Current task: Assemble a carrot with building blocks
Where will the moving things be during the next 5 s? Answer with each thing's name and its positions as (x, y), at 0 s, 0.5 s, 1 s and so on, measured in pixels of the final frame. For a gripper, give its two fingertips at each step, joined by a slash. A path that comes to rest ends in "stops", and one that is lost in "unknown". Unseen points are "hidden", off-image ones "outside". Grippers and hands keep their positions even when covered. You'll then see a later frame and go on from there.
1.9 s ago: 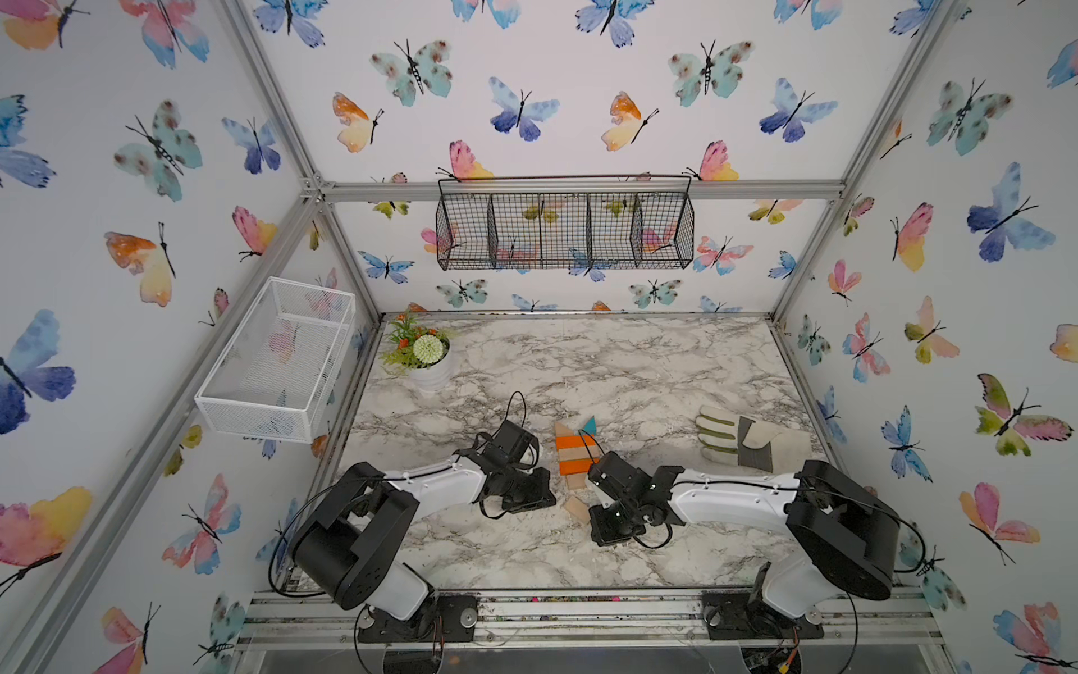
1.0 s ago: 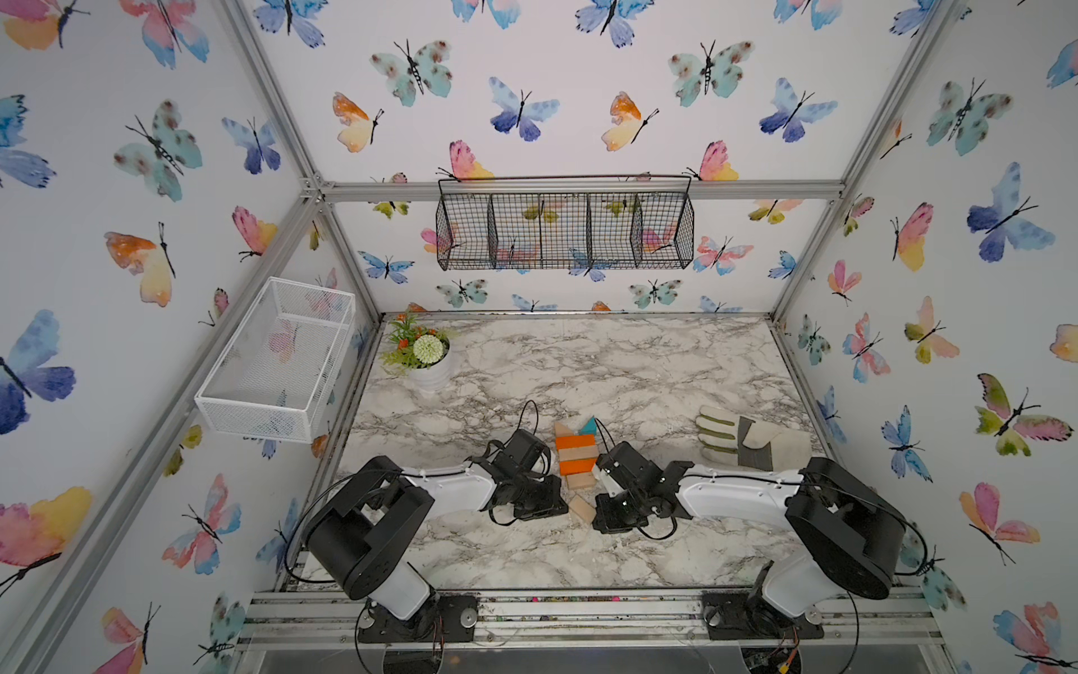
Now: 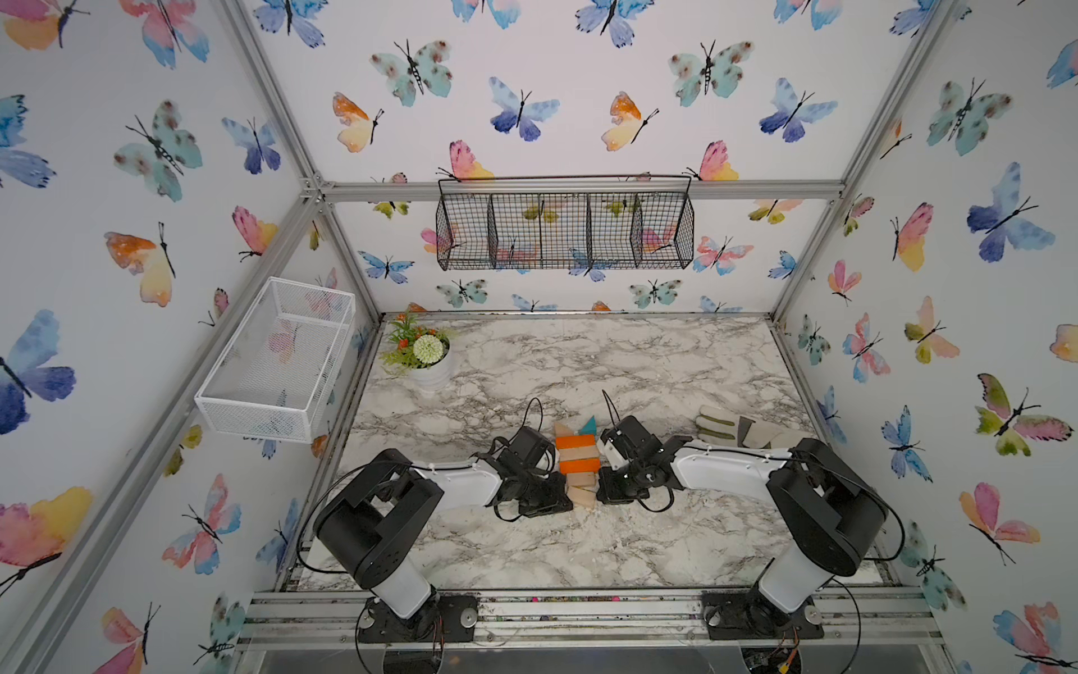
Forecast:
left gripper: (573, 509)/(571, 502) (573, 509)/(571, 502) (578, 510)/(576, 503) (583, 508)/(582, 502) (587, 505)/(585, 500) (586, 499)/(584, 493) (563, 497)/(561, 490) (559, 500)/(557, 493) (563, 499)/(562, 492) (567, 499)/(565, 492) (557, 492)/(555, 486)
right gripper: (598, 500)/(596, 494) (602, 503)/(600, 497) (600, 502)/(599, 496) (597, 499)/(595, 493) (600, 500)/(598, 494) (602, 500)/(601, 494) (599, 495)/(597, 488) (598, 494)/(596, 487) (599, 494)/(598, 487) (601, 494)/(599, 488) (614, 469)/(612, 463)

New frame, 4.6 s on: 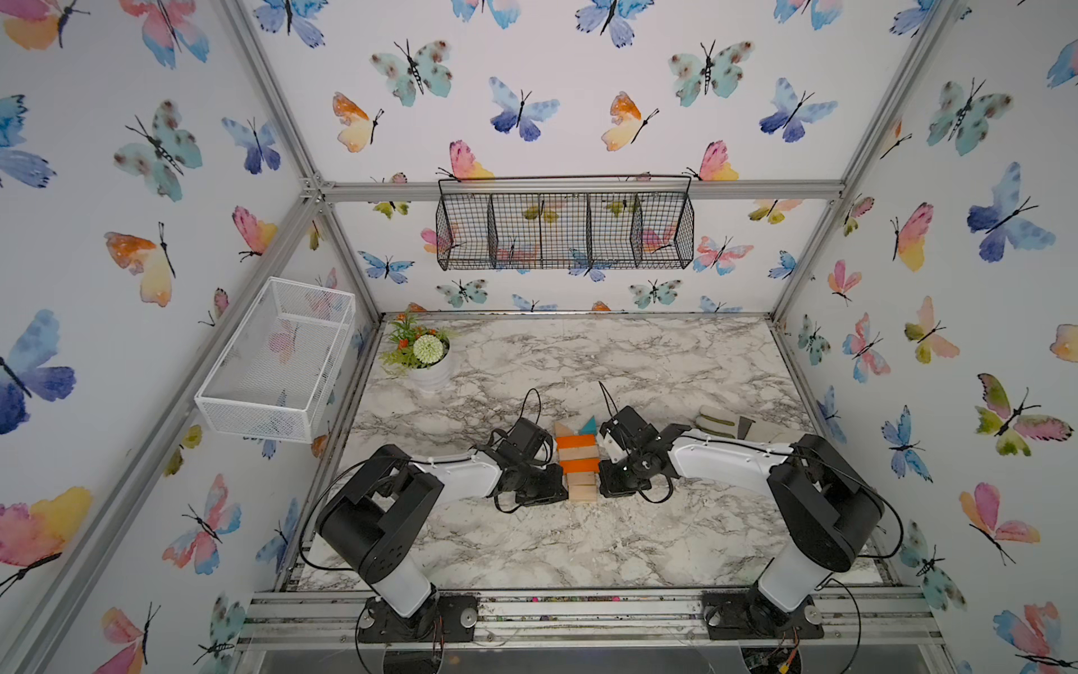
left gripper: (568, 499)/(566, 492) (554, 491)/(553, 484) (534, 485)/(532, 479) (533, 491)/(531, 484) (532, 492)/(531, 485) (532, 492)/(531, 485) (520, 476)/(515, 466) (488, 437)/(476, 417) (467, 423)/(451, 398) (473, 424)/(461, 395) (465, 437)/(454, 405)
right gripper: (601, 494)/(600, 489) (617, 463)/(616, 457) (633, 487)/(632, 480) (617, 499)/(617, 492) (607, 501)/(606, 494) (601, 500)/(599, 494) (619, 479)/(617, 469) (670, 424)/(670, 407) (697, 445)/(699, 416) (700, 436)/(703, 407) (700, 436)/(703, 404)

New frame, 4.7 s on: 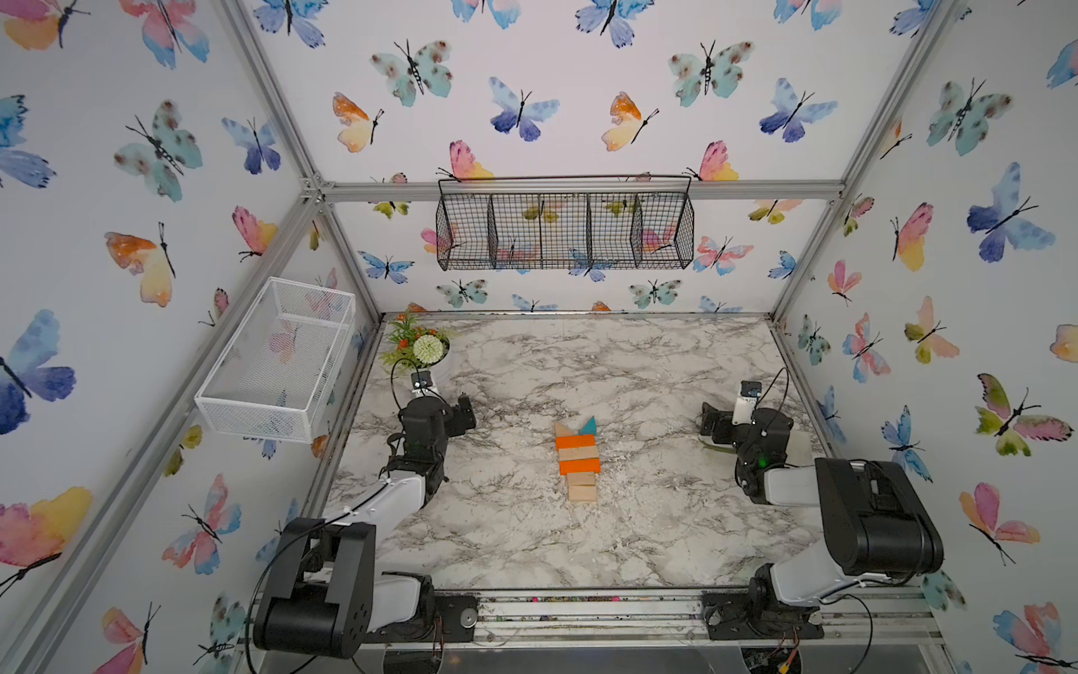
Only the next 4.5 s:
left gripper: (475, 425)/(465, 394) (459, 445)/(447, 412) (464, 450)/(456, 414) stops

